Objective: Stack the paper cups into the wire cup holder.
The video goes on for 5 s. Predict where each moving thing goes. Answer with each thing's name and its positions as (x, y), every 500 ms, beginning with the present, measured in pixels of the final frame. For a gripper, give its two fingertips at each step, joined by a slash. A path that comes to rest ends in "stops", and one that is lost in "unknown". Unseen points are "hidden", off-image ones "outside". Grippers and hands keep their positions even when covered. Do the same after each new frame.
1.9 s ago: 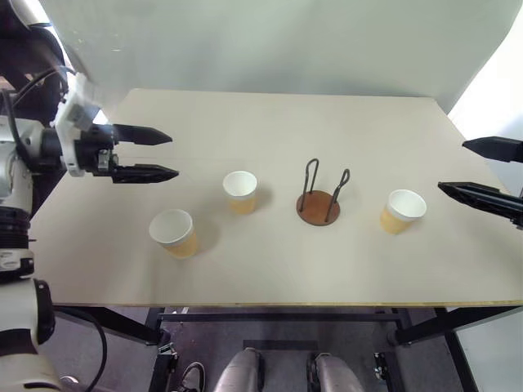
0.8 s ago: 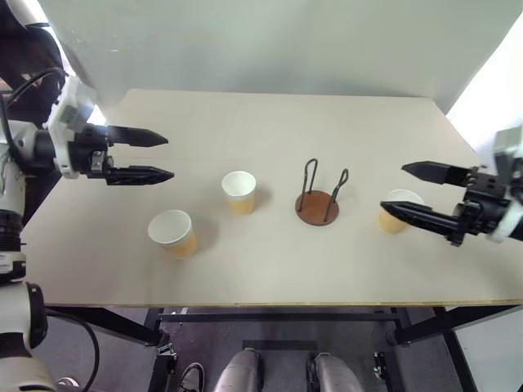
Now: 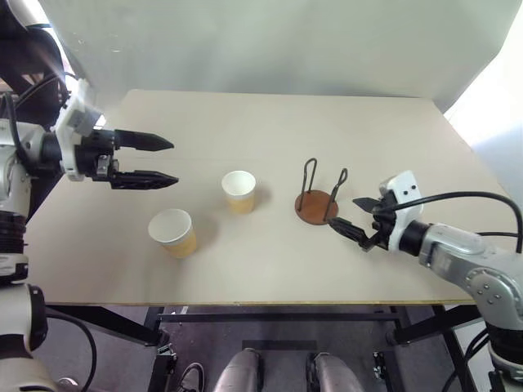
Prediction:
wire cup holder with wooden base: (320, 198) (320, 198) (320, 198) (313, 201) (299, 230) (284, 253) stops
left gripper: (174, 146)/(179, 180) (175, 153)/(180, 186) (174, 152)/(179, 186) (174, 151)/(179, 185) (174, 151)/(179, 185) (177, 149)/(182, 184) (176, 150)/(180, 186) (176, 151)/(181, 186) (183, 147)/(186, 184) (191, 144)/(191, 182) (186, 149)/(184, 191)
right gripper: (352, 200)/(326, 220) (334, 203)/(311, 220) (326, 200)/(302, 216) (312, 206)/(308, 209) (304, 236)/(301, 239) (294, 257)/(293, 263) (295, 257)/(294, 263) (303, 243)/(301, 268) (349, 218)/(343, 248) (395, 194)/(385, 229) (392, 200)/(385, 234)

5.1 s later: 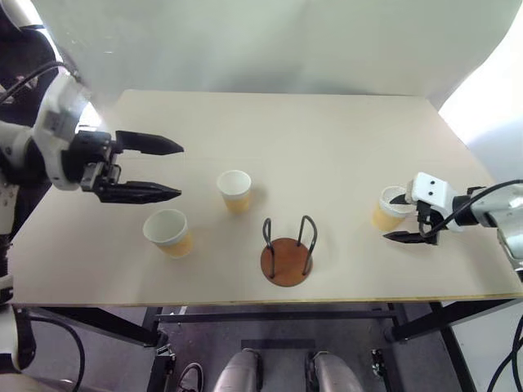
yellow and white paper cup: (394, 208) (393, 207) (387, 180) (297, 178) (293, 208) (293, 218) (288, 225) (284, 243) stops
left gripper: (184, 150)/(181, 193) (181, 154)/(180, 197) (179, 154)/(178, 196) (182, 158)/(181, 198) (182, 158)/(181, 198) (181, 160)/(180, 200) (181, 160)/(180, 200) (171, 150)/(169, 190) (146, 206)/(143, 244) (156, 219)/(151, 257) (174, 234)/(169, 261)
right gripper: (389, 203)/(382, 236) (387, 207)/(378, 226) (388, 185)/(375, 196) (308, 180)/(284, 195) (302, 209)/(280, 224) (298, 220)/(281, 235) (293, 223)/(276, 240) (307, 203)/(302, 238) (409, 78)/(427, 135) (431, 67)/(454, 125) (412, 97)/(423, 154)

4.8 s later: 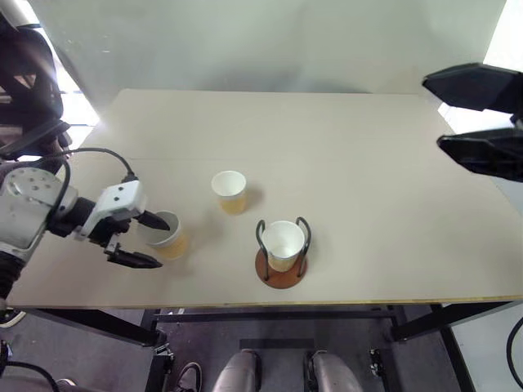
wire cup holder with wooden base: (282, 256) (282, 256) (285, 256) (290, 258) (296, 260) (298, 261) (296, 260) (294, 259) stops
yellow and white paper cup: (282, 245) (284, 244) (287, 244) (291, 245) (298, 249) (301, 251) (298, 250) (296, 249) stops
yellow and white paper cup: (162, 235) (171, 234) (216, 154) (264, 148) (289, 189) (296, 211) (298, 218) (296, 224) (295, 229) (294, 236) (293, 240)
yellow and white paper cup: (230, 191) (230, 191) (234, 191) (238, 192) (244, 193) stops
left gripper: (170, 229)/(163, 265) (181, 241)/(180, 254) (208, 151)/(215, 166) (252, 138)/(259, 155) (282, 182)/(285, 197) (291, 206)/(292, 220) (292, 215)/(292, 228) (291, 221)/(290, 234) (296, 218)/(290, 232) (305, 210)/(292, 227) (279, 189)/(267, 207)
right gripper: (422, 82)/(436, 141) (398, 118)/(404, 174) (406, 113)/(405, 170) (408, 115)/(400, 176) (407, 120)/(392, 183) (404, 123)/(385, 187) (403, 130)/(383, 194) (404, 166)/(385, 221) (407, 191)/(389, 240) (412, 198)/(393, 246) (416, 201)/(398, 249)

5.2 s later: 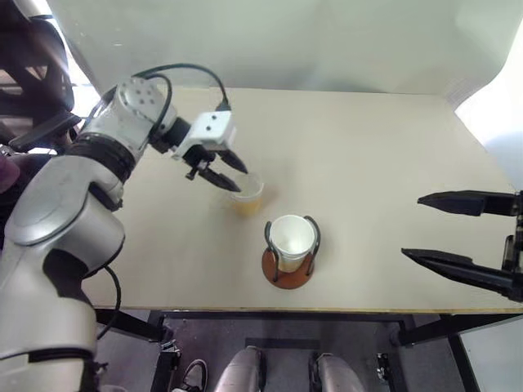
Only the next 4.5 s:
yellow and white paper cup: (246, 194) (250, 194) (250, 194) (279, 133) (303, 213) (300, 223) (297, 232) (289, 235) (291, 233) (288, 229)
left gripper: (248, 173)/(241, 191) (250, 188)/(245, 204) (253, 202)/(251, 212) (276, 135)/(281, 149) (293, 215)/(293, 229) (297, 220)/(283, 239) (301, 226)/(273, 249) (268, 142)/(254, 181) (184, 146)/(192, 174) (169, 159)/(183, 183)
right gripper: (417, 201)/(400, 250) (412, 201)/(398, 250) (410, 203)/(396, 252) (430, 203)/(413, 252) (433, 205)/(414, 253) (432, 207)/(412, 255) (431, 209)/(411, 256) (444, 197)/(424, 240) (477, 183)/(454, 212) (478, 179)/(455, 205)

